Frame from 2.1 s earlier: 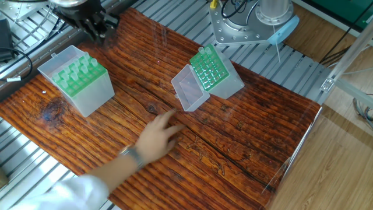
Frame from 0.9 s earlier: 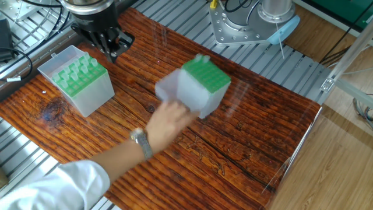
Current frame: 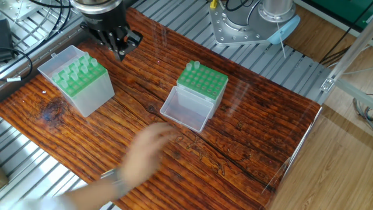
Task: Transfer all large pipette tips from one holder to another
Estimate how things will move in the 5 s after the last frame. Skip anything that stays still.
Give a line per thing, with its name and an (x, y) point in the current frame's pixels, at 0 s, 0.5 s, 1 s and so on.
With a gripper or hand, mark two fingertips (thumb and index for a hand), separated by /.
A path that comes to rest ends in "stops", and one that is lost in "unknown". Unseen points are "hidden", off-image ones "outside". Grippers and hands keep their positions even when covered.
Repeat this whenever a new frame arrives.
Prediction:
human hand: (161, 156)/(177, 135) (56, 198)/(68, 175) outside outside outside outside outside outside outside outside outside
gripper: (123, 56)/(122, 56) (127, 49)/(126, 49) (133, 49)/(132, 48) (139, 50)/(138, 50) (134, 59)/(133, 59) (137, 64)/(136, 63) (145, 64)/(144, 64) (150, 65)/(149, 65) (159, 61)/(158, 60) (186, 45)/(185, 45) (194, 47)/(194, 47)

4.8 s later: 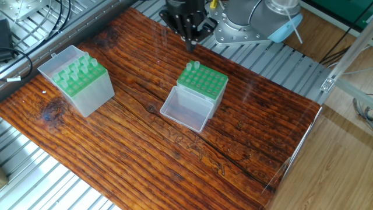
gripper: (193, 46)/(192, 46) (187, 53)/(185, 52) (179, 61)/(173, 59) (181, 64)/(170, 61) (176, 66)/(168, 62) (184, 59)/(173, 54) (187, 63)/(174, 56) (189, 67)/(177, 61) (190, 73)/(179, 67) (189, 76)/(179, 70) (192, 73)/(182, 67)

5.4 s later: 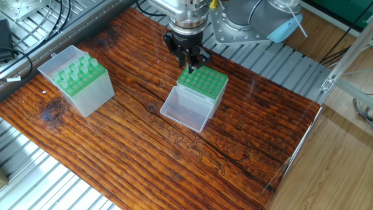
large translucent pipette tip: (189, 78) (189, 78) (189, 78) (189, 78) (189, 78) (189, 77) (190, 76) (192, 73) (197, 67) (204, 58) (208, 50)
gripper: (193, 71)/(183, 66) (193, 69)/(184, 64) (194, 69)/(185, 64) (194, 69)/(186, 65) (193, 69)/(186, 64) (193, 68)/(188, 65) (193, 67)/(190, 66) (194, 64)/(193, 63) (200, 56)/(199, 56) (206, 50)/(205, 49) (213, 37)/(212, 37)

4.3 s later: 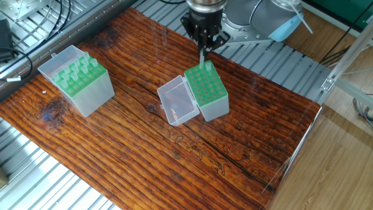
clear tip box with green rack and hinged lid: (195, 93) (199, 92) (201, 91) (205, 90) stops
large translucent pipette tip: (202, 61) (206, 53) (210, 46) (214, 32) (205, 19) (172, 21) (159, 23) (151, 25) (140, 26) (109, 26) (90, 33)
gripper: (205, 53)/(203, 52) (210, 42)/(209, 42) (216, 30)/(215, 29) (218, 13)/(217, 12) outside outside (148, 3)/(147, 3) (148, 5)/(148, 5) (135, 7)/(134, 6) (102, 6)/(102, 6) (85, 13)/(85, 13)

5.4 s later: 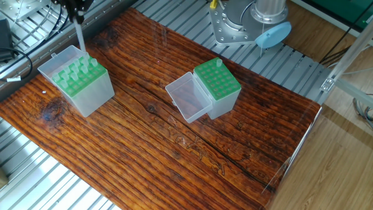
large translucent pipette tip: (80, 37) (84, 43) (87, 46) (87, 46) (87, 46) (87, 46) (88, 47) (89, 48) (89, 47) (90, 49) (96, 70)
gripper: (80, 21)/(79, 21) (81, 29)/(81, 29) (86, 29)/(85, 29) (85, 29)/(85, 29) (86, 29)/(86, 29) (86, 29)/(85, 29) (86, 31)/(85, 31) (87, 31)/(86, 31) (90, 31)/(85, 30) (91, 31)/(82, 29) (94, 30)/(82, 28)

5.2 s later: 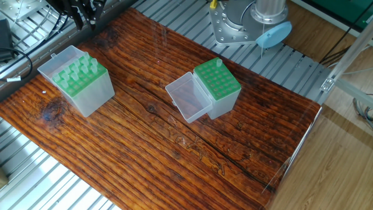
gripper: (95, 30)/(82, 28) (108, 30)/(97, 28) (149, 36)/(140, 33) (158, 39)/(150, 36) (151, 35)/(142, 33) (182, 43)/(174, 41) (214, 48)/(206, 46) (223, 48)/(212, 45) (228, 52)/(217, 49) (228, 56)/(216, 53) (227, 59)/(216, 56)

